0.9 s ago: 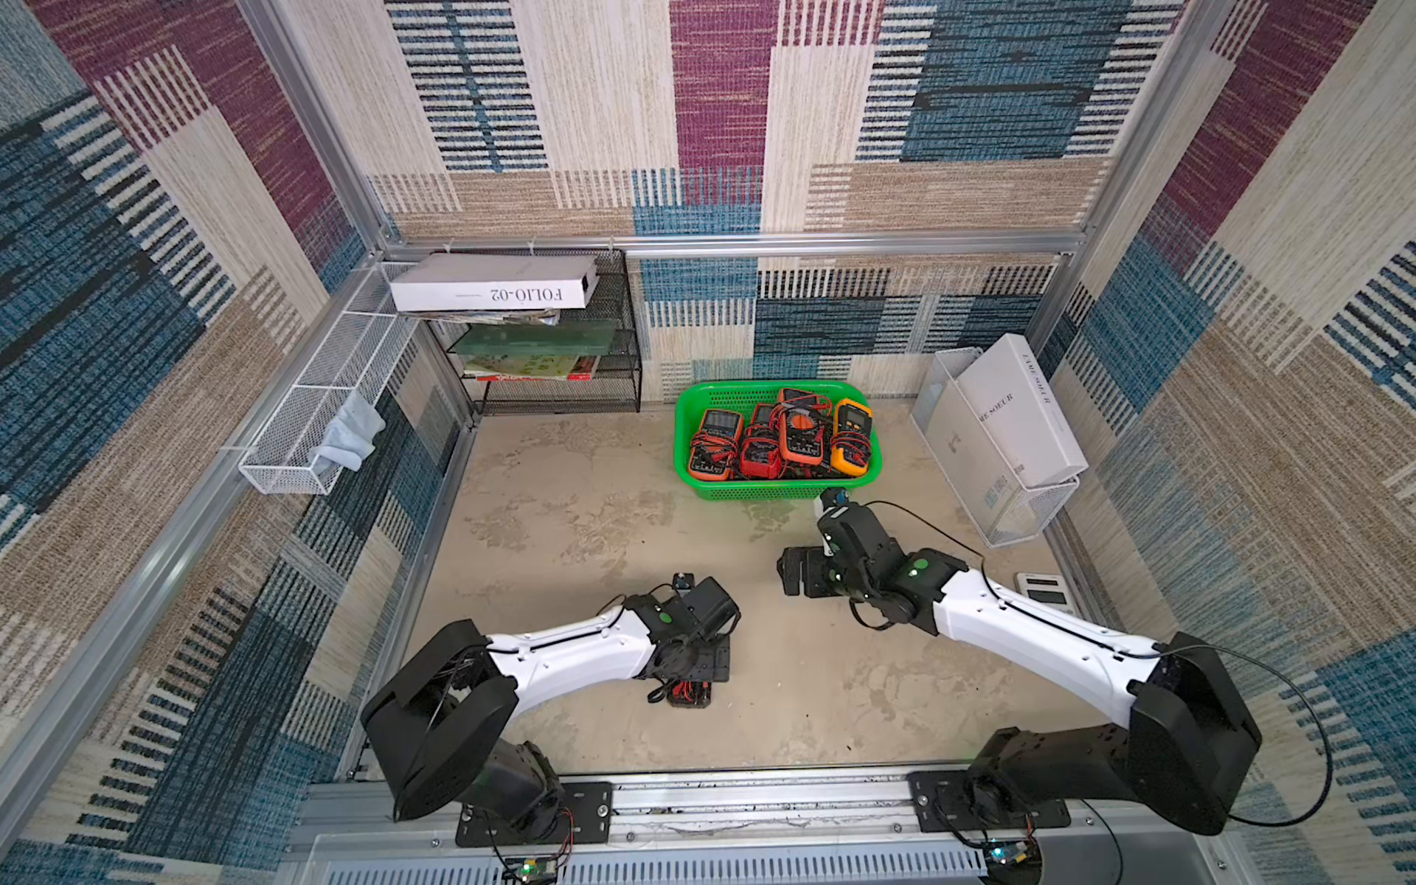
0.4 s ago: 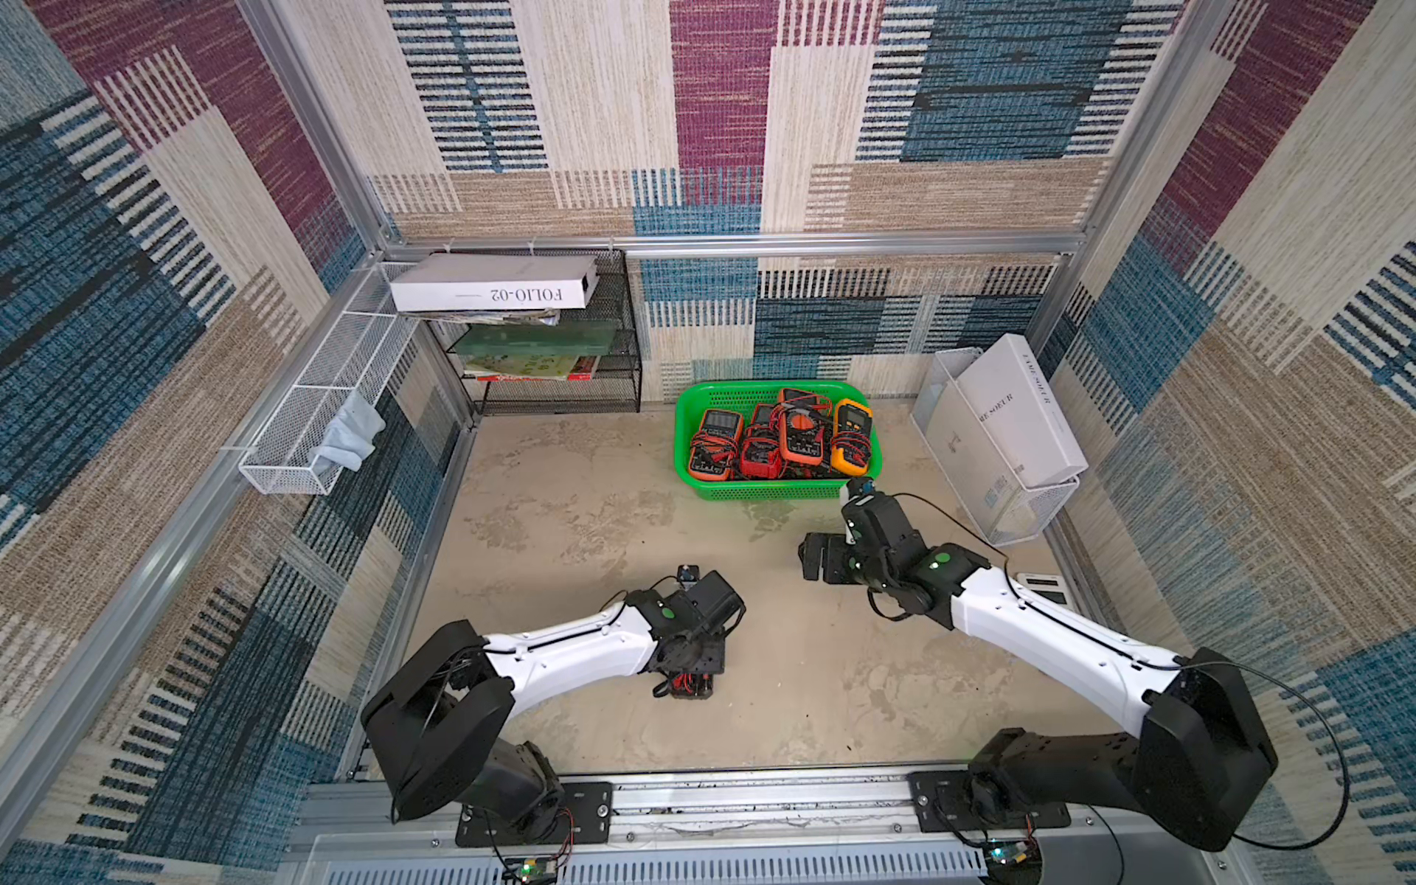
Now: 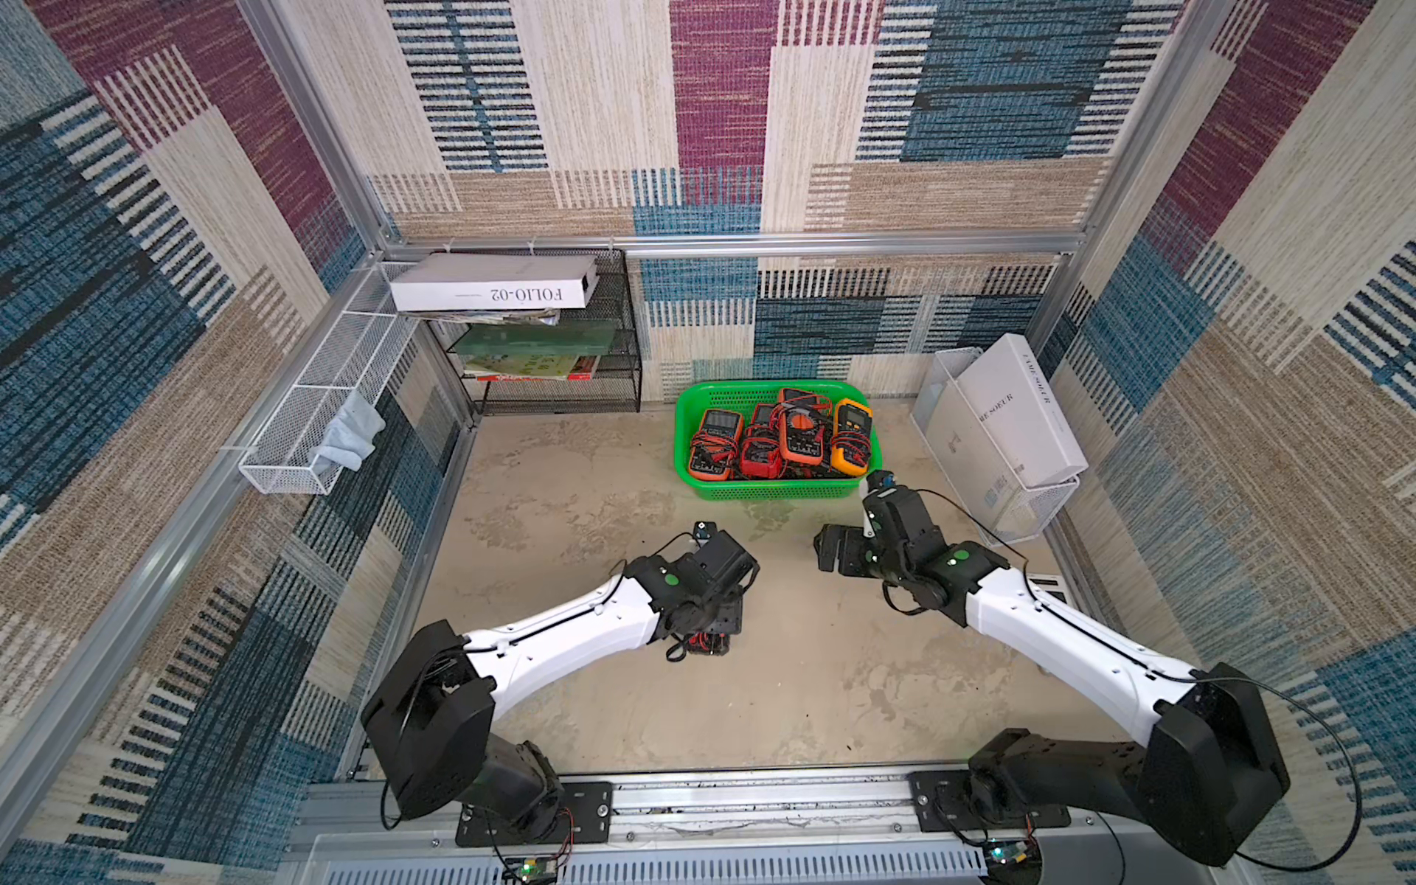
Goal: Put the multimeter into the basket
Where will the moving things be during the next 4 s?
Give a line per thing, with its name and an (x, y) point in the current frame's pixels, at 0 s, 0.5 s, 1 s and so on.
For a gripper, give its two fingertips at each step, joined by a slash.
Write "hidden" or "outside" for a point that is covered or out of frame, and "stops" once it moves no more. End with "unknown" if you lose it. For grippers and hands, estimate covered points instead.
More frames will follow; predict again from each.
small black and red multimeter with leads: (708, 624) (721, 521) (722, 449) stops
robot's left gripper: (691, 607)/(732, 609) (708, 507)/(748, 509) (714, 434)/(750, 434) (701, 433)/(736, 432) (691, 409)/(745, 410) (609, 487)/(671, 491) (519, 537)/(582, 530) (529, 549)/(584, 543) (531, 536)/(586, 530)
robot's right gripper: (816, 541)/(871, 546) (834, 543)/(888, 551) (861, 533)/(915, 545) (873, 533)/(926, 547) (897, 501)/(951, 519) (919, 492)/(973, 509) (927, 507)/(985, 515) (918, 522)/(973, 524) (915, 523)/(971, 523)

